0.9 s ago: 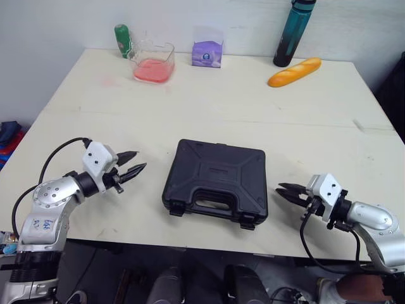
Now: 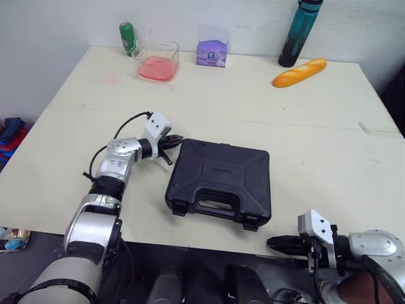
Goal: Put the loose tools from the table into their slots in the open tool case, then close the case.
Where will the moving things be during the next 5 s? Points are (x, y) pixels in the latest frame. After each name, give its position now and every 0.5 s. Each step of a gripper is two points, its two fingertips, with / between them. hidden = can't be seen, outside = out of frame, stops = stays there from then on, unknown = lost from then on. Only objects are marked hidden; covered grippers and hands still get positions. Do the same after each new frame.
black plastic tool case: (220, 181) (232, 181) (244, 180) (246, 180) (244, 179) (239, 176) (242, 176) (240, 175) (243, 176) (240, 178) (238, 178)
left gripper: (184, 139)/(182, 137) (186, 153)/(185, 151) (189, 170)/(187, 168) (177, 155)/(175, 153) (196, 153)/(194, 151) (193, 156)/(191, 153) (206, 139)/(204, 136) (278, 149)/(277, 147) (288, 170)/(287, 167) (283, 174)/(281, 172) (278, 175)/(277, 173)
right gripper: (266, 244)/(266, 241) (262, 228)/(263, 225) (265, 211)/(266, 208) (275, 210)/(277, 208) (287, 202)/(289, 199) (278, 191)/(280, 188) (281, 192)/(283, 189) (295, 205)/(297, 203) (296, 205)/(297, 203) (294, 197)/(296, 194) (286, 190)/(288, 188)

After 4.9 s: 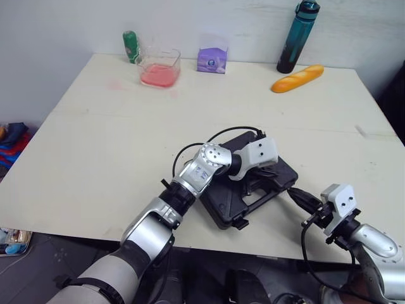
black plastic tool case: (239, 178) (234, 178) (234, 178) (240, 178) (240, 178) (238, 179) (236, 180) (232, 179) (232, 178) (231, 176) (231, 174)
left gripper: (279, 175)/(278, 173) (275, 175)/(274, 173) (272, 178)/(271, 176) (263, 189)/(262, 186) (234, 203)/(234, 201) (230, 200)/(229, 198) (229, 200)/(229, 198) (216, 200)/(214, 196) (167, 197)/(160, 186) (119, 195)/(105, 176) (80, 193)/(61, 168)
right gripper: (287, 190)/(289, 188) (282, 188)/(284, 185) (278, 192)/(280, 189) (272, 208)/(274, 206) (251, 228)/(252, 225) (241, 226)/(242, 224) (235, 225)/(237, 222) (240, 219)/(242, 214) (277, 194)/(285, 180) (314, 169)/(328, 146) (344, 149)/(362, 118)

